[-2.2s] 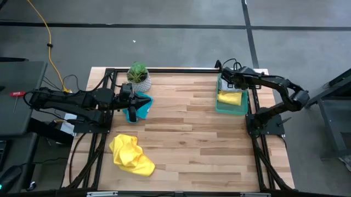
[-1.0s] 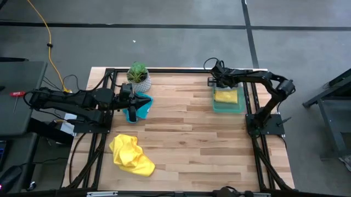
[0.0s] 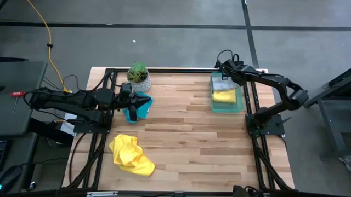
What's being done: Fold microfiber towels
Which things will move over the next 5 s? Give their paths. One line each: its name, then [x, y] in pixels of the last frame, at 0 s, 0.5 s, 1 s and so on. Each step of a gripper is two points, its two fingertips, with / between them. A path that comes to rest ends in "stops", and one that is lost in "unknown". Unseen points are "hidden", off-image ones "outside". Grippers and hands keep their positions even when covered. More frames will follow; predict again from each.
teal microfiber towel: [138, 107] [138, 107] [138, 107] [138, 107] [138, 107] [138, 107] [138, 107] [138, 107] [138, 107] [141, 106] [155, 108]
robot's left gripper: [151, 98]/[151, 98] [151, 98]/[151, 98] [151, 98]/[151, 98] [151, 99]/[151, 99] [151, 100]/[151, 100] [151, 103]/[151, 103] [151, 110]/[152, 114] [135, 114]/[139, 121] [135, 116]/[140, 122] [133, 118]/[135, 120] [158, 112]/[158, 112]
robot's right gripper: [238, 76]/[238, 76] [232, 81]/[232, 81] [234, 77]/[234, 77] [212, 75]/[212, 75] [197, 87]/[197, 87] [196, 95]/[196, 95] [197, 95]/[197, 95] [198, 98]/[198, 98] [200, 100]/[200, 100] [200, 99]/[200, 99] [200, 97]/[200, 97]

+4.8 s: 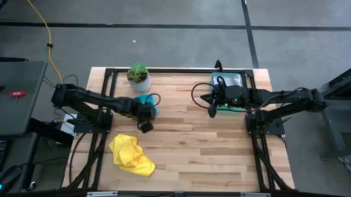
teal microfiber towel: [145, 106] [171, 110] [176, 111] [172, 115] [172, 116] [172, 116] [172, 117] [175, 125] [176, 126] [177, 128] [177, 129]
robot's left gripper: [146, 117]/[146, 117] [168, 94]/[168, 94] [167, 101]/[167, 101] [153, 137]/[153, 137] [156, 135]/[156, 135] [160, 141]/[160, 141] [159, 142]/[159, 142] [158, 139]/[158, 139] stops
robot's right gripper: [200, 97]/[200, 97] [200, 98]/[200, 98] [201, 100]/[201, 100] [199, 102]/[200, 102] [185, 108]/[189, 105] [169, 106]/[174, 103] [176, 103]/[176, 103] [182, 120]/[182, 120] [191, 117]/[191, 117] [173, 109]/[176, 107] [172, 114]/[173, 109]

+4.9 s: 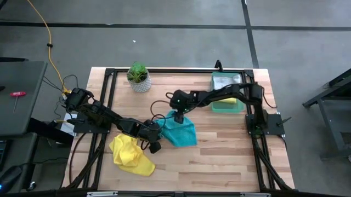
teal microfiber towel: [177, 129] [177, 128] [177, 120] [171, 98] [168, 99] [171, 119] [173, 123] stops
robot's left gripper: [159, 138]/[159, 138] [160, 138]/[160, 138] [157, 118]/[157, 118] [148, 83]/[148, 83] [147, 104]/[147, 104] [152, 139]/[152, 139] [152, 148]/[152, 148] [158, 126]/[158, 126] [155, 117]/[155, 117] stops
robot's right gripper: [172, 115]/[173, 110] [174, 114]/[174, 112] [179, 101]/[179, 101] [188, 77]/[188, 77] [191, 103]/[191, 103] [193, 131]/[193, 131] [196, 145]/[196, 145] [194, 125]/[194, 125] [195, 116]/[195, 116] stops

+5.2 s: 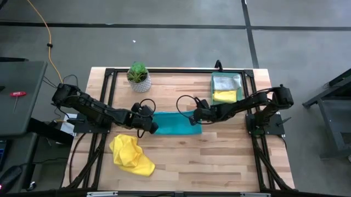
robot's left gripper: [154, 115]/[154, 115] [152, 112]/[154, 115] [153, 109]/[156, 114] [157, 127]/[158, 133] [153, 130]/[152, 138] [152, 132]/[151, 139] [153, 133]/[151, 139] [152, 133]/[151, 140] [153, 132]/[152, 139] [153, 132]/[152, 139] [154, 131]/[153, 136]
robot's right gripper: [196, 113]/[196, 113] [194, 113]/[198, 111] [193, 108]/[197, 103] [203, 112]/[207, 106] [206, 110]/[210, 104] [206, 109]/[210, 103] [206, 108]/[210, 103] [199, 118]/[202, 113] [196, 132]/[196, 125] [199, 135]/[198, 129] [200, 133]/[199, 130]

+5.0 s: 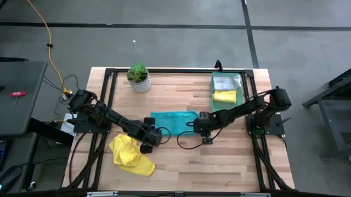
robot's left gripper: [154, 131]/[153, 136] [150, 139]/[150, 139] [152, 128]/[152, 128] [153, 125]/[153, 125] [151, 118]/[151, 121] [155, 118]/[156, 124] [154, 124]/[155, 130] [143, 123]/[146, 126] [145, 126]/[145, 126] [152, 126]/[152, 126] [157, 126]/[157, 126]
robot's right gripper: [200, 133]/[199, 130] [201, 139]/[201, 139] [201, 130]/[201, 130] [200, 127]/[200, 127] [199, 125]/[202, 120] [200, 132]/[201, 123] [205, 133]/[210, 129] [202, 130]/[207, 129] [196, 127]/[202, 127] [197, 125]/[201, 126] [207, 125]/[207, 125]

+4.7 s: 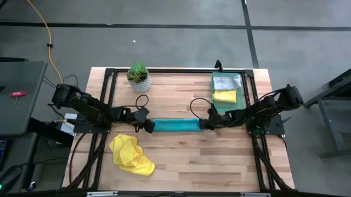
robot's left gripper: [154, 125]/[154, 125] [160, 126]/[160, 126] [166, 128]/[166, 128] [168, 127]/[168, 127] [168, 127]/[168, 127] [165, 125]/[165, 125] [171, 120]/[171, 120] [176, 126]/[176, 126] [172, 126]/[172, 126] [171, 123]/[171, 123] [155, 107]/[155, 107]
robot's right gripper: [200, 126]/[200, 126] [209, 123]/[209, 123] [200, 123]/[200, 123] [181, 124]/[181, 124] [173, 125]/[173, 125] [172, 122]/[178, 120] [189, 126]/[192, 118] [185, 126]/[185, 125] [189, 127]/[189, 127] [190, 123]/[190, 122] [184, 135]/[183, 124]

